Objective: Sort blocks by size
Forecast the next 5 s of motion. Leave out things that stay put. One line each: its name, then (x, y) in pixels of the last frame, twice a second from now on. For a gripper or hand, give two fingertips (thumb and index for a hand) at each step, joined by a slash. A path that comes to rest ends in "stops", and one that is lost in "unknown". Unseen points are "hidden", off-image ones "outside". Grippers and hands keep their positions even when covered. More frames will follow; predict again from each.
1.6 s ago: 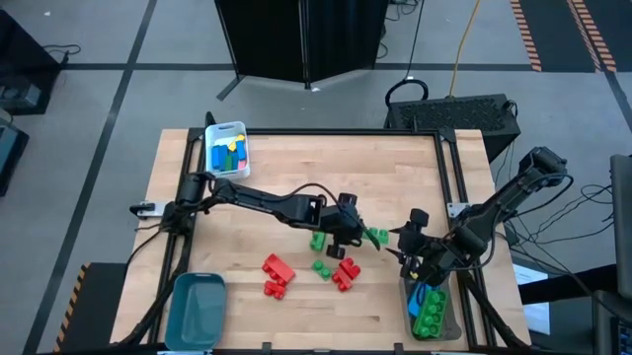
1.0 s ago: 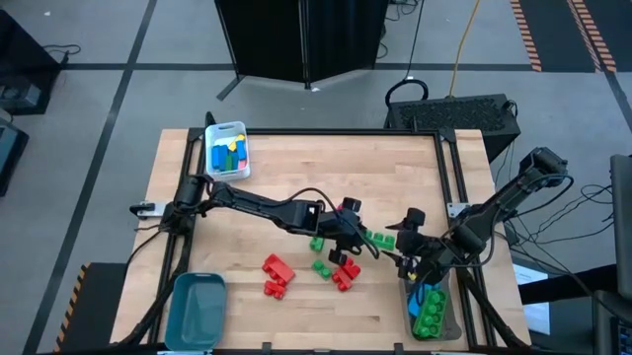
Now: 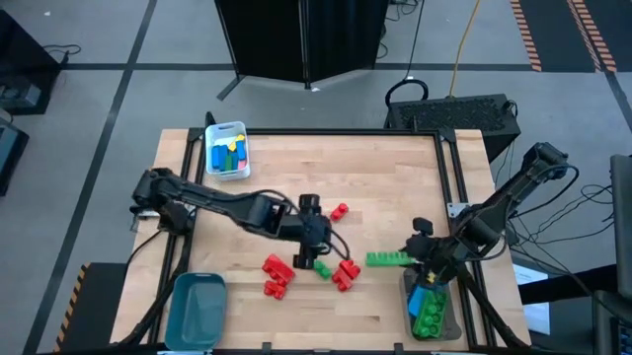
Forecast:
long green block: (390, 258) (409, 271) (428, 283) (430, 287) (425, 282) stops
large red block: (278, 269) (278, 269) (278, 269) (278, 269) (278, 269) (278, 269) (278, 269) (278, 269) (283, 268) (306, 260) (325, 258)
robot's left gripper: (328, 221)/(326, 245) (320, 223)/(321, 247) (321, 217)/(324, 241) (317, 216)/(321, 240) (310, 225)/(314, 246) (274, 241)/(276, 262) (274, 247)/(266, 266) (280, 257)/(269, 274) (280, 260)/(274, 272) (300, 254)/(298, 262) (326, 253)/(325, 262)
robot's right gripper: (401, 264)/(400, 253) (447, 286)/(441, 276) (455, 285)/(448, 275) (448, 295)/(439, 280) (431, 284)/(424, 267) (422, 285)/(414, 269) (419, 284)/(412, 267) (419, 284)/(411, 267) (416, 281)/(410, 265) (404, 282)/(398, 264) (384, 292)/(378, 274)

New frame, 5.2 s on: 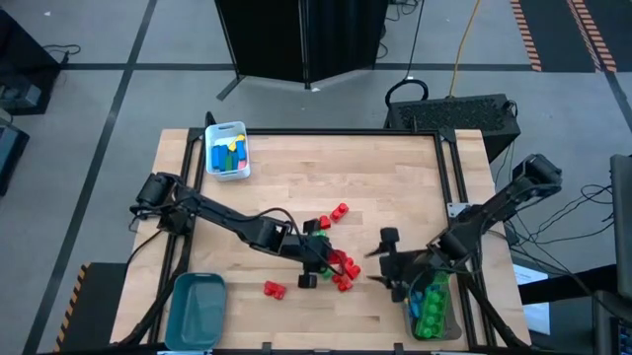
large red block: (332, 258) (339, 255) (344, 254) (346, 252) (358, 253) (393, 256) (424, 285) (429, 301) (424, 312) (419, 316) (419, 316)
robot's left gripper: (331, 254)/(330, 263) (337, 252)/(337, 261) (344, 250)/(344, 260) (346, 249)/(346, 258) (341, 250)/(340, 265) (326, 251)/(325, 268) (326, 251)/(325, 268) (325, 252)/(324, 269) (325, 251)/(325, 268) (324, 246)/(324, 263) (321, 221)/(324, 236)
robot's right gripper: (368, 277)/(365, 259) (357, 274)/(355, 251) (351, 269)/(349, 244) (346, 257)/(345, 239) (351, 256)/(350, 248) (397, 257)/(395, 249) (427, 280)/(425, 273) (426, 305)/(425, 298) (424, 310)/(424, 298) (421, 305)/(419, 290) (396, 266)/(396, 251)

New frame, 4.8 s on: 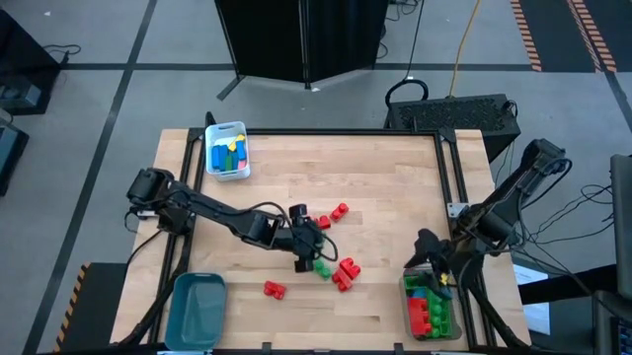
small red two-stud block: (320, 223) (320, 223) (320, 223) (320, 223) (320, 224) (309, 228) (296, 232) (283, 237) (270, 252) (251, 269) (223, 299)
robot's left gripper: (320, 230)/(322, 246) (321, 213)/(324, 228) (319, 210)/(323, 224) (314, 212)/(318, 225) (317, 219)/(320, 232) (319, 221)/(320, 228) (308, 218)/(310, 226) (280, 232)/(282, 240) (262, 250)/(264, 258) (242, 264)/(245, 272) (213, 296)/(216, 305)
robot's right gripper: (408, 285)/(406, 269) (387, 251)/(390, 235) (374, 240)/(380, 225) (362, 240)/(369, 224) (361, 240)/(367, 224) (361, 240)/(367, 224) (352, 246)/(358, 231) (346, 247)/(351, 232) (336, 247)/(339, 232) (335, 236)/(339, 222) (335, 234)/(339, 220)

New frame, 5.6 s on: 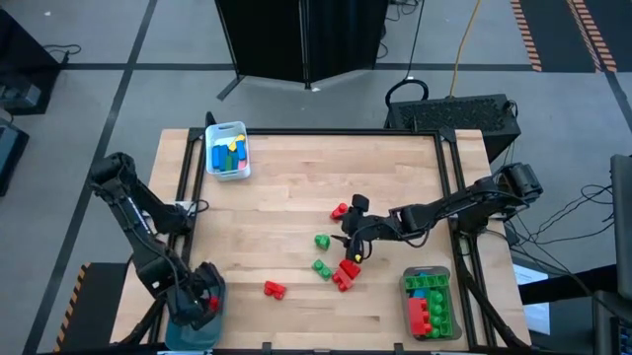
small red two-stud block: (207, 303) (202, 305) (196, 308) (192, 310) (192, 310) (192, 310) (192, 310) (192, 310) (192, 310) hidden (192, 310)
small red two-stud block: (275, 290) (275, 290) (275, 290) (275, 290) (275, 290) (275, 290) hidden hidden (230, 294) (210, 308) (200, 312)
robot's left gripper: (198, 299)/(205, 312) (187, 297)/(195, 312) (207, 287)/(214, 302) (246, 271)/(250, 288) (276, 271)/(272, 289) (278, 281)/(274, 298) (276, 286)/(274, 295) (268, 284)/(267, 293) (241, 284)/(241, 293) (207, 308)/(207, 317) (187, 306)/(191, 317)
robot's right gripper: (331, 235)/(334, 220) (331, 235)/(333, 220) (331, 238)/(332, 223) (331, 239)/(333, 223) (332, 239)/(334, 224) (332, 239)/(334, 224) (332, 239)/(334, 224) (332, 239)/(334, 224) (323, 245)/(326, 228) stops

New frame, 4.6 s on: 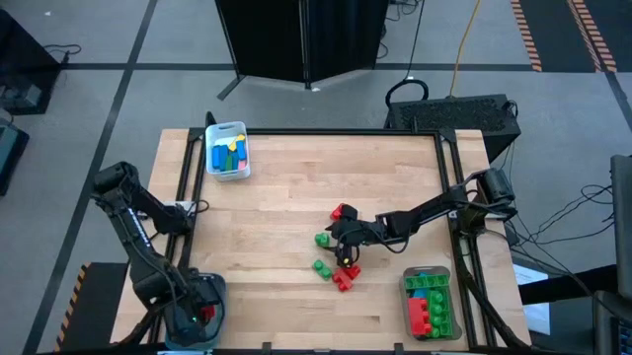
small green block: (322, 240) (322, 240) (320, 239) (313, 242) (309, 246) (307, 248) (310, 250) stops
robot's left gripper: (203, 310)/(204, 319) (184, 304)/(190, 317) (187, 298)/(195, 313) (215, 280)/(222, 296) (238, 262)/(244, 278) (255, 251)/(263, 268) (273, 250)/(280, 267) (283, 247)/(290, 264) (298, 244)/(305, 261) (309, 243)/(314, 260) (319, 247)/(324, 264)
robot's right gripper: (323, 246)/(325, 230) (322, 244)/(324, 232) (322, 242)/(322, 234) (315, 245)/(315, 237) (311, 249)/(311, 240) (311, 251)/(310, 242) (313, 253)/(312, 244) stops

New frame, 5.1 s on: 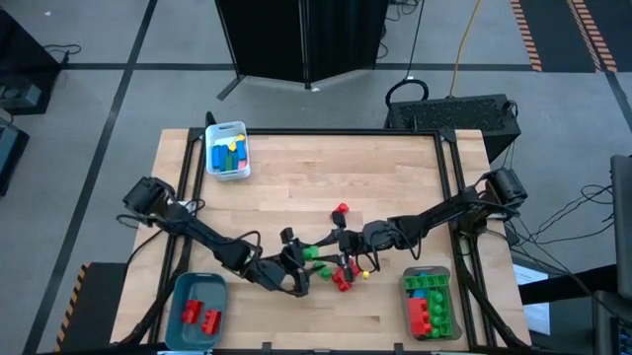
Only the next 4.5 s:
small green block: (310, 252) (311, 256) (311, 258) (307, 258) (298, 259) (262, 272) (237, 283) hidden hidden hidden
hand on the right: outside outside outside outside outside (123, 105)/(135, 109) (79, 225)/(91, 220) outside outside outside
robot's left gripper: (321, 247)/(325, 265) (323, 251)/(326, 261) (323, 254)/(325, 261) (322, 254)/(324, 262) (309, 253)/(312, 260) (267, 274)/(269, 280) (237, 293)/(239, 300) (214, 310)/(216, 317) (198, 290)/(203, 302) (190, 293)/(196, 307)
robot's right gripper: (313, 257)/(312, 248) (314, 259)/(313, 250) (315, 261)/(314, 252) (315, 261)/(314, 251) (316, 259)/(315, 247) (327, 223)/(328, 213) (330, 220)/(329, 209) (332, 217)/(332, 207) (335, 221)/(333, 211) (339, 215)/(336, 206)

